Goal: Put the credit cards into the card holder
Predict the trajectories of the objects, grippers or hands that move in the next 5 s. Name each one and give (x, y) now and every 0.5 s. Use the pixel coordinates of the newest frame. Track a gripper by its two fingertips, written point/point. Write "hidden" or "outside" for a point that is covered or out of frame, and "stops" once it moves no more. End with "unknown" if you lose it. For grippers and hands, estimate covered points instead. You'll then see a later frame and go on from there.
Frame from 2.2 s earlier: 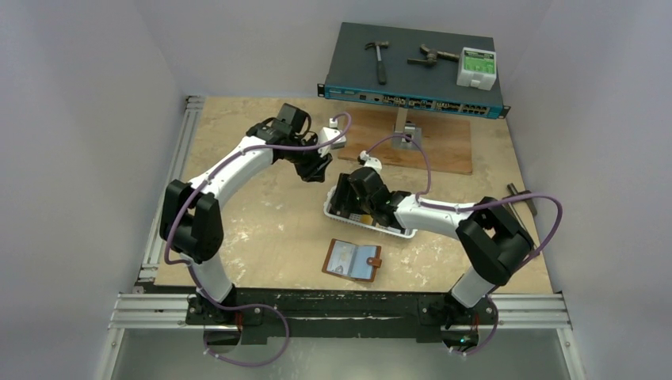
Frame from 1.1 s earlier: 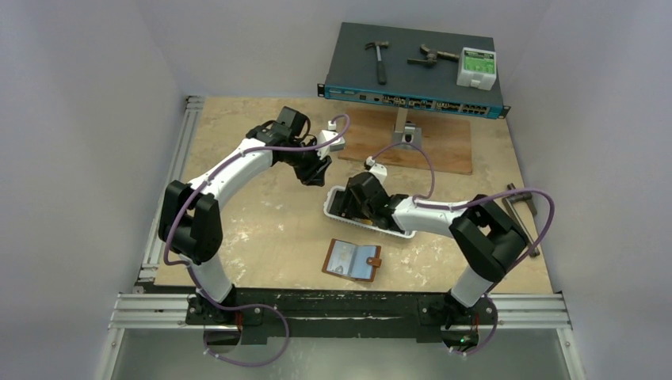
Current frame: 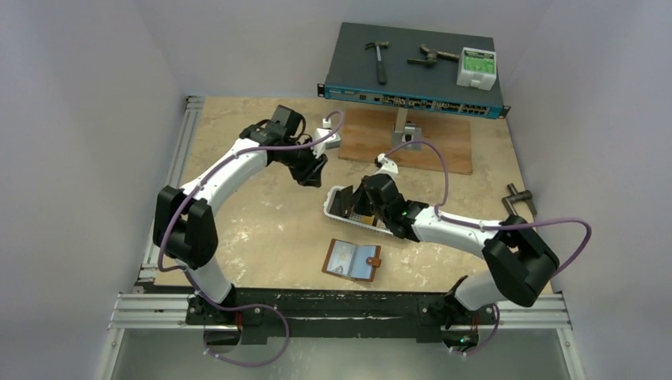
black credit card: (346, 199) (348, 191) (340, 192) (337, 195) (339, 194) (342, 191) (348, 189) (356, 192) (362, 194) (368, 200) (371, 210)
black credit card: (339, 204) (340, 203) (339, 200) (337, 200) (337, 200) (338, 199) (340, 195) (337, 189) (337, 192) (335, 190) (336, 195)
robot's right gripper: (349, 199)/(350, 199) (354, 191)/(355, 192) (346, 192)/(347, 192) (343, 195)/(343, 195) (345, 193)/(345, 193) (346, 191)/(346, 191) (352, 189)/(352, 189) (358, 191)/(358, 191) (366, 191)/(367, 191) (371, 198)/(371, 198) (374, 208)/(375, 208)

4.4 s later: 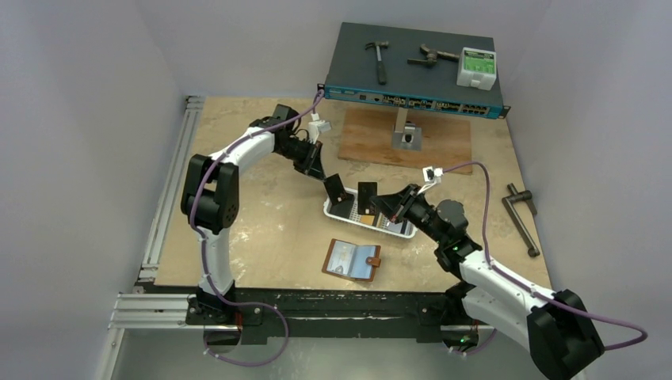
black credit card: (368, 198) (371, 209) (369, 225) (363, 249) (376, 259) (382, 266) (377, 265) (373, 264) (371, 262) stops
black credit card: (335, 189) (336, 194) (338, 198) (339, 198) hidden hidden hidden hidden (341, 200) stops
robot's left gripper: (326, 180)/(327, 180) (325, 183)/(327, 184) (315, 190)/(319, 192) (314, 226)/(316, 232) (330, 249)/(328, 255) (337, 250)/(335, 256) (329, 237)/(332, 260) (330, 254)/(342, 263) (338, 255)/(350, 260) (335, 257)/(339, 258) (336, 246)/(337, 247)
robot's right gripper: (371, 197)/(371, 197) (373, 206)/(374, 206) (376, 221)/(377, 221) (362, 248)/(363, 248) (378, 258)/(379, 258) (385, 263)/(386, 263) (378, 263)/(379, 263) (373, 261)/(374, 261) (372, 261)/(373, 262) (373, 262)/(374, 262) (373, 256)/(374, 256)

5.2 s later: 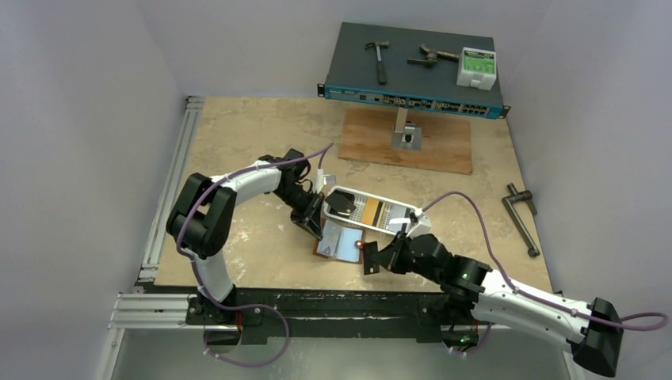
black credit card: (371, 258) (367, 263) (363, 269) (362, 271) (363, 270) (361, 267) (358, 264) (350, 254) (340, 252) (335, 251) (339, 241)
robot's right gripper: (373, 257)/(374, 257) (366, 263)/(367, 263) (365, 267)/(366, 267) (365, 269)/(366, 269) (366, 268)/(367, 268) (364, 267)/(365, 267) (359, 263)/(360, 263) (348, 252)/(349, 252) (338, 245)/(339, 245) (337, 247)/(337, 247) (344, 243)/(345, 243)

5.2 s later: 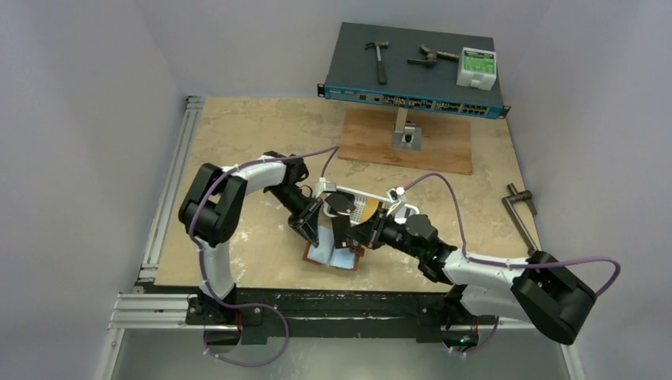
black credit card: (342, 232) (346, 184) (334, 164) (326, 163) (325, 162) (338, 156) (338, 157) (340, 163) (337, 162) stops
brown card holder with blue sleeves: (332, 249) (330, 205) (312, 179) (310, 162) (314, 152) (317, 164) (319, 167) stops
robot's left gripper: (318, 244)/(318, 244) (318, 200)/(318, 201) (292, 170)/(293, 172) (283, 158)/(284, 159) (291, 158)/(292, 158) (294, 171)/(294, 172) (294, 174)/(294, 175) (294, 176)/(295, 177) stops
robot's right gripper: (345, 230)/(346, 230) (352, 186)/(353, 185) (341, 160)/(342, 159) (325, 167)/(325, 166) (330, 162)/(331, 161) (344, 157)/(345, 156) (341, 158)/(341, 157) (344, 162)/(345, 161) (339, 161)/(339, 160) stops

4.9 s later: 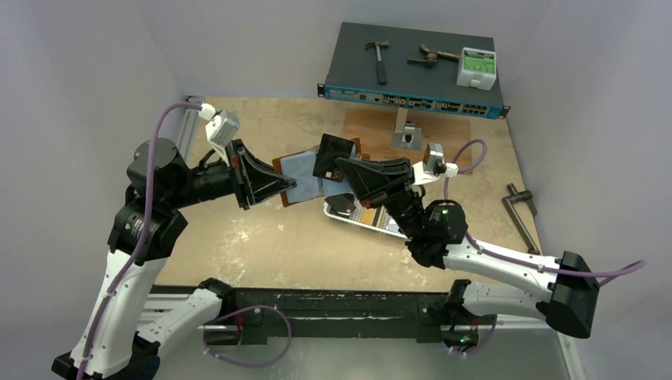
black credit card: (334, 157) (337, 154) (333, 158) (328, 168) (325, 175) (319, 175) (310, 175) (299, 182) (297, 187) (299, 194) (302, 206)
brown card holder with blue sleeves: (319, 172) (319, 174) (318, 174) (317, 173) (318, 172) (318, 172) (317, 172) (310, 178) (309, 182) (311, 192) (315, 206)
robot's left gripper: (294, 179)/(294, 180) (294, 181)/(294, 182) (293, 180)/(294, 181) (293, 180)/(293, 181) (293, 178)/(294, 179) (293, 178)/(294, 179) (293, 177)/(296, 182) (296, 180)/(298, 185) (298, 186)/(299, 187) (298, 194)/(298, 195) (304, 202)/(304, 203)
robot's right gripper: (339, 157)/(339, 156) (342, 154)/(343, 153) (335, 155)/(335, 154) (334, 166)/(334, 165) (329, 174)/(329, 173) (323, 173)/(324, 172) (314, 173)/(314, 172) (303, 178)/(303, 177) (307, 191)/(311, 180) (338, 179)/(357, 161) (331, 193)/(340, 183)

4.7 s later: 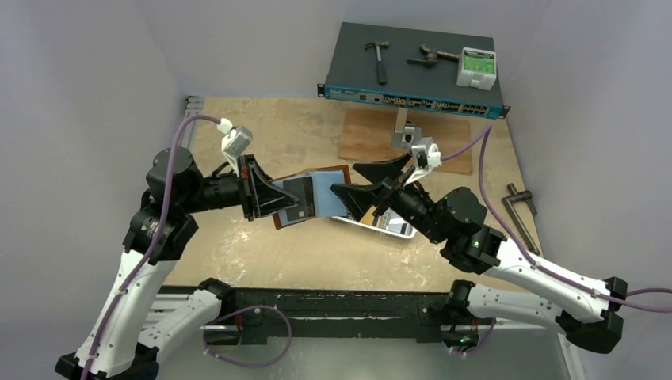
black credit card: (299, 198) (309, 221) (320, 262) (320, 272) hidden hidden hidden hidden hidden (324, 272) (324, 272)
brown card holder with blue sleeves: (312, 197) (320, 221) (328, 259) (329, 268) (330, 267) (330, 268) (330, 268) (332, 269) stops
robot's left gripper: (300, 197)/(300, 198) (308, 214)/(313, 219) (292, 210)/(308, 230) (312, 244)/(302, 277) (330, 257)/(307, 281) (331, 266)/(302, 281) (333, 265)/(304, 277) (330, 267)/(307, 275) (337, 252)/(310, 270) (329, 203)/(326, 234) (331, 178)/(342, 203)
robot's right gripper: (333, 184)/(354, 164) (334, 214)/(335, 213) (341, 253)/(343, 252) (336, 257)/(338, 257) (341, 258)/(343, 257) (341, 257)/(343, 257) (339, 259)/(340, 259) (342, 257)/(343, 256) (347, 259)/(348, 259) (348, 256)/(359, 254) (366, 213)/(385, 214)

